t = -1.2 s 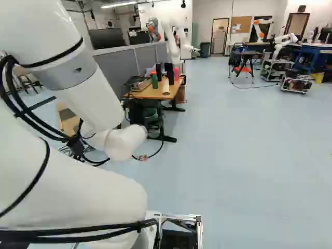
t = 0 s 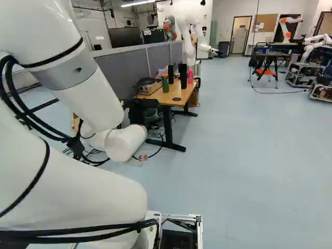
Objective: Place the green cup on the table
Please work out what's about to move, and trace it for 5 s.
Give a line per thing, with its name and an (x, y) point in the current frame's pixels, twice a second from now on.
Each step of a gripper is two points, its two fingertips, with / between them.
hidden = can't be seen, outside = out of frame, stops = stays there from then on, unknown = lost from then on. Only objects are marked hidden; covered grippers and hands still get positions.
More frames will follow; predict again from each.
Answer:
green cup: (151, 122) (152, 119) (153, 116) (154, 113) (155, 106) (157, 102) (158, 103) (159, 105) stops
black robot gripper: (162, 121)/(147, 118) (162, 118)/(148, 115) (163, 114)/(149, 112) (163, 111)/(149, 108) (165, 105)/(151, 102) (166, 100)/(153, 98) (167, 101)/(154, 99) (167, 103)/(155, 101) (168, 104)/(154, 101) (169, 103)/(151, 101) (169, 102)/(150, 100)

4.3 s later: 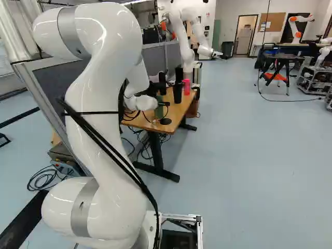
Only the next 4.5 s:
black robot gripper: (170, 104)/(152, 101) (169, 103)/(151, 100) (168, 102)/(149, 99) (167, 103)/(147, 100) (165, 104)/(145, 101) (165, 105)/(144, 103) (165, 107)/(143, 105) (167, 112)/(144, 109) (169, 116)/(144, 113) (170, 121)/(144, 117)

